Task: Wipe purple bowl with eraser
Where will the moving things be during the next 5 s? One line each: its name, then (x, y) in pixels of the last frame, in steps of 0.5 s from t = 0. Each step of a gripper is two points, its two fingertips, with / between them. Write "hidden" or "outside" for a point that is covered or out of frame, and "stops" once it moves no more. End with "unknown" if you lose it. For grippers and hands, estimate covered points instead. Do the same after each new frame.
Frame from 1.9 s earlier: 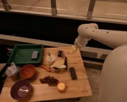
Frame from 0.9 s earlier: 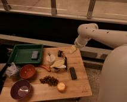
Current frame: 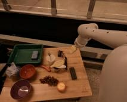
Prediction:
robot's right gripper: (72, 53)/(82, 48) (70, 55)/(80, 49) (70, 60)/(80, 54) (71, 65)/(82, 59) (71, 69)/(81, 63) (70, 69)/(80, 64) (70, 72)/(80, 67) (71, 76)/(82, 71) (70, 76)/(81, 73) (69, 75)/(80, 72) (72, 74)/(75, 73)

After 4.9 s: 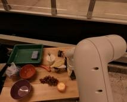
black eraser: (72, 74) (75, 71) (75, 65) (65, 64) (53, 66) (48, 68) (41, 71) (30, 77) (19, 82) (17, 84) (19, 84)
robot's right gripper: (71, 75)/(75, 73) (75, 71)/(76, 71) (76, 65)/(76, 65) (67, 63)/(67, 63) (54, 67)/(54, 67) (50, 68)/(50, 67) (46, 71)/(46, 70) (31, 78)/(32, 77) (19, 83)/(19, 82) (20, 85)/(20, 84) (22, 85)/(22, 84)

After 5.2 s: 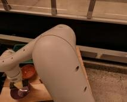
black eraser: (19, 84) (18, 85) (17, 85) (16, 85) (16, 86) (18, 86) (19, 86) (15, 86) (14, 88) (18, 87) (15, 85)
robot's right gripper: (22, 84)/(22, 83) (21, 85)/(21, 84) (20, 84)/(20, 83) (18, 86)/(18, 85) (18, 86)/(17, 85) (18, 88)/(18, 88) (22, 86)/(22, 85) (17, 84)/(17, 83) (16, 89)/(15, 88) (21, 87)/(20, 87) (17, 86)/(17, 85)

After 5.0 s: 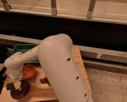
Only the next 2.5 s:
black eraser: (15, 85) (15, 91) (19, 90) (16, 89) (14, 91) (18, 92)
robot's right gripper: (17, 86)/(17, 85) (18, 91)/(18, 90) (23, 90)/(23, 89) (18, 86)/(18, 86) (15, 93)/(15, 92) (21, 92)/(20, 91)

